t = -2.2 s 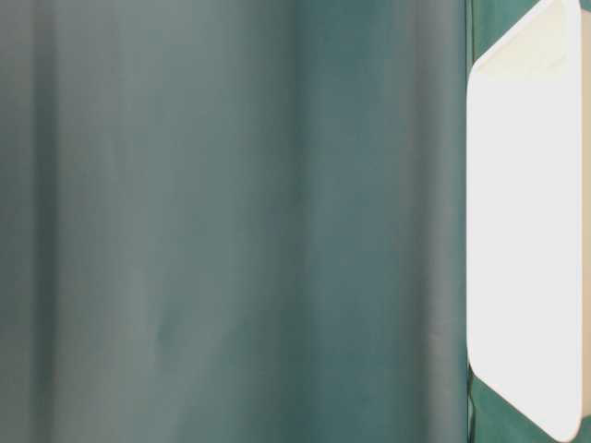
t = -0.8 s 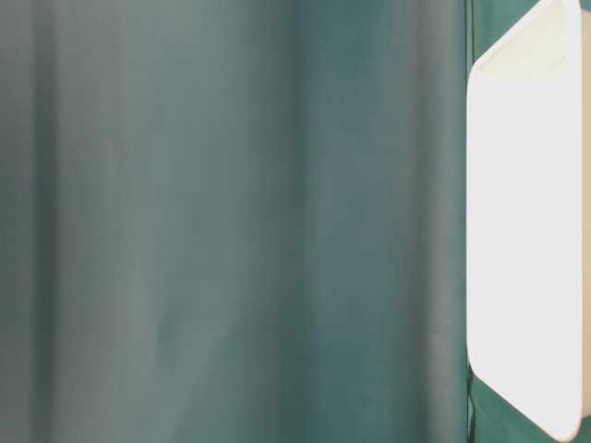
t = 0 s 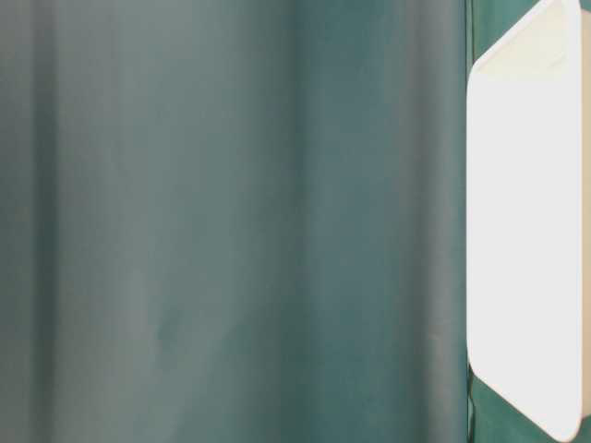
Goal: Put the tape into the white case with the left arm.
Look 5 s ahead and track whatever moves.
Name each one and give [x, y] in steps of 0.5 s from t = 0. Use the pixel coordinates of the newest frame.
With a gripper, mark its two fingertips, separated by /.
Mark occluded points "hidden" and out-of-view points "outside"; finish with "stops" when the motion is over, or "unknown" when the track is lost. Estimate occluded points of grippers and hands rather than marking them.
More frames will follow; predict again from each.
teal tape roll: hidden [513, 441] [502, 355] [510, 255] [534, 238] [555, 237] [567, 237] stops
robot's left gripper: outside outside [477, 337]/[486, 337] [483, 245]/[493, 242] [502, 235]/[512, 232] [487, 237]/[528, 225] [427, 311]/[459, 314] [414, 408]/outside outside outside outside

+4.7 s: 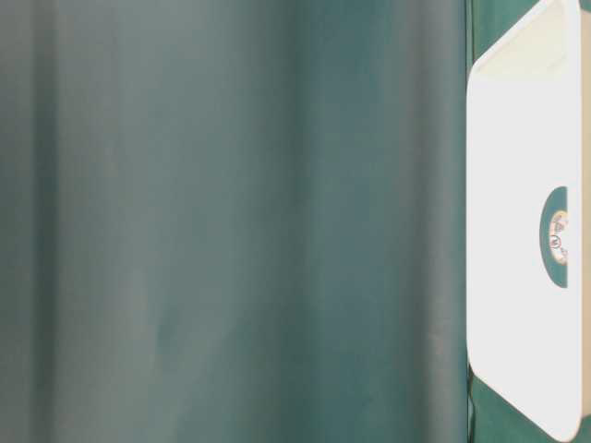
robot's left gripper: outside outside outside outside [517, 335]/[589, 396] [551, 221]/outside outside outside outside outside outside

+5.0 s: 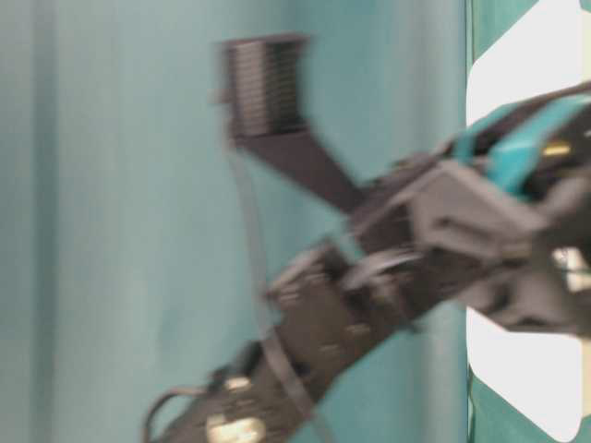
yellow tape roll: hidden [549, 102] [512, 106] [501, 110] [528, 107] [556, 102] [560, 102] stops
robot's left gripper: outside [545, 90]/[569, 88] [491, 97]/[507, 92] [504, 97]/[521, 92] [492, 101]/[538, 88] [487, 110]/[539, 99] [438, 169]/[485, 174] [421, 304]/[462, 339] [417, 418]/outside outside outside

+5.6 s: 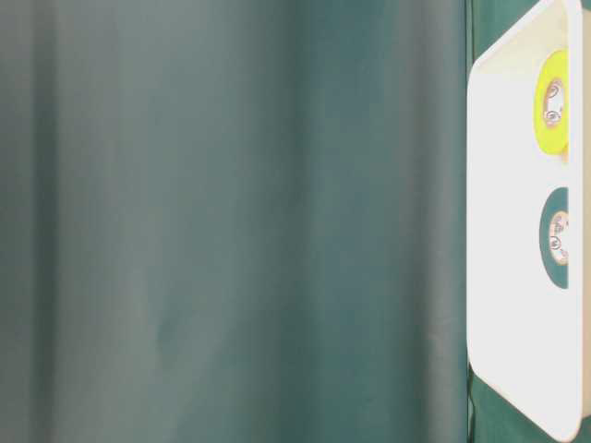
red tape roll: hidden hidden hidden hidden hidden hidden hidden [567, 326] [504, 275] [474, 239] [474, 236]
robot's left gripper: outside outside [586, 409]/outside outside outside outside outside outside [507, 281]/[527, 296] [477, 236]/[492, 241] [475, 232]/[494, 238]

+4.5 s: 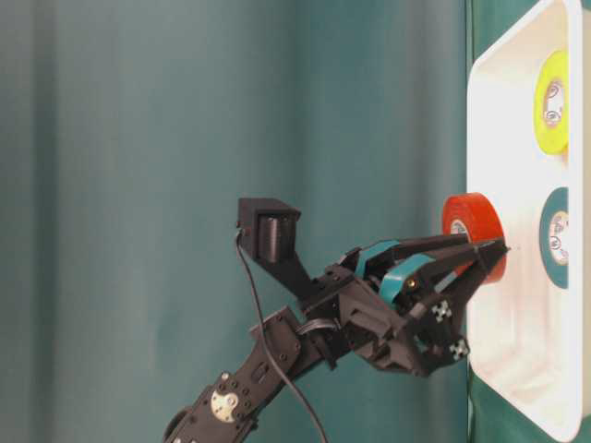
red tape roll: [474, 238] [474, 236] [513, 230] [528, 227] stops
robot's left gripper: [477, 236]/[492, 241] [474, 232]/[495, 238] [463, 240]/[516, 255] [432, 322]/[481, 353] [435, 436]/outside outside outside outside outside outside outside

